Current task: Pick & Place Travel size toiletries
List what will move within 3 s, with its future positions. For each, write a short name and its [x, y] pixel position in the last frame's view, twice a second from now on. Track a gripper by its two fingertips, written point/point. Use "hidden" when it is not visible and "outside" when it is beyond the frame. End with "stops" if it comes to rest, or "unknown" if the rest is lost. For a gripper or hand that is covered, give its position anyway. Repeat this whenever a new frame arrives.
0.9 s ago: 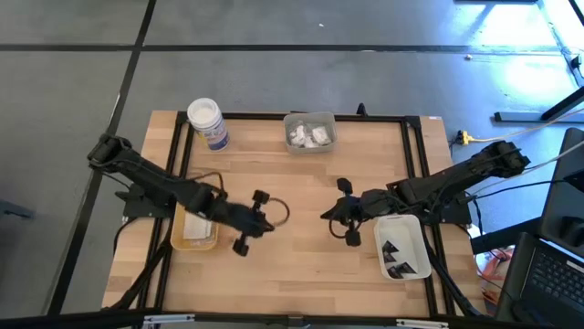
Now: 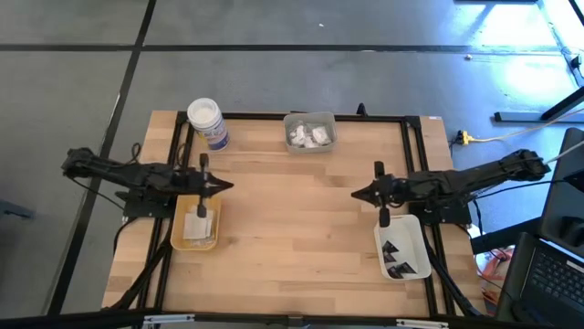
robot's left gripper: [234, 186]/[234, 186] [222, 186]/[222, 186] [223, 182]/[223, 182] [221, 167]/[222, 168] stops
robot's right gripper: [351, 195]/[351, 195] [357, 193]/[357, 193] [357, 195]/[357, 195] [366, 193]/[366, 193] stops

